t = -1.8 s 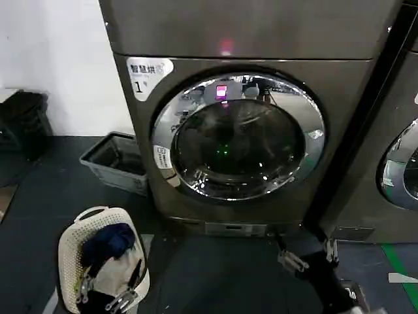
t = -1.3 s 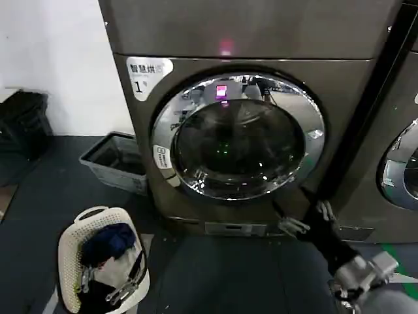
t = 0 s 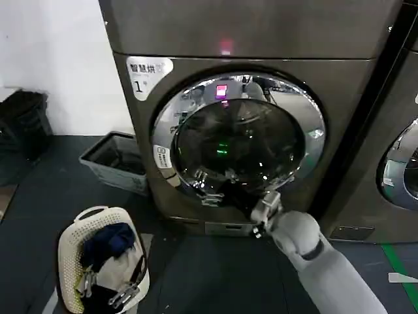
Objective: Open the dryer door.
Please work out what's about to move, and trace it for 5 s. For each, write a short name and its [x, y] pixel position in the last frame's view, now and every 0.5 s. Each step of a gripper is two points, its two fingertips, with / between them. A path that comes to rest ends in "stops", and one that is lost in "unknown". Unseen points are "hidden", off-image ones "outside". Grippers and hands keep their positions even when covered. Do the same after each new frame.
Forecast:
round glass dryer door with chrome rim: [238, 137] [238, 137] [238, 137] [238, 139] [237, 145] [238, 156] [239, 167] [243, 174] [247, 181] [251, 188] [263, 203]
robot's left gripper: [115, 248]/[145, 258] [115, 250]/[144, 260] [116, 253]/[145, 262] [111, 251]/[140, 259] [94, 240]/[123, 246] [73, 212]/[101, 215] [80, 179]/[105, 182] [119, 165]/[140, 173] [159, 166]/[178, 178] [190, 175]/[207, 192] [221, 195]/[236, 218]
robot's right gripper: [188, 187]/[205, 169] [174, 179]/[191, 162] [156, 174]/[172, 156] [152, 185]/[167, 165] [159, 206]/[170, 183] [170, 238]/[176, 209] [191, 270]/[190, 236] [222, 295]/[215, 256] [277, 251]/[279, 222] [352, 221]/[368, 204] outside

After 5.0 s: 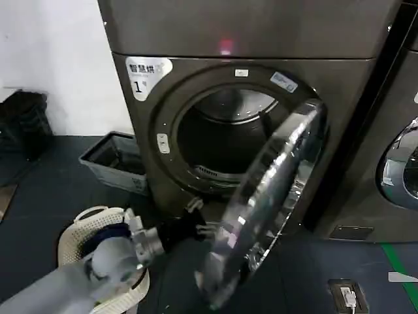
round glass dryer door with chrome rim: [263, 203] [315, 219] [351, 214] [387, 208] [396, 190] [398, 184] stops
robot's left gripper: [221, 195]/[236, 218] [255, 207]/[270, 234] [309, 217]/[325, 248] [353, 219]/[370, 252] [383, 216]/[404, 250] [385, 196]/[408, 230] [328, 191]/[345, 225] [241, 203]/[251, 233] [173, 217]/[179, 244] [115, 222]/[119, 247] [95, 233]/[97, 260]

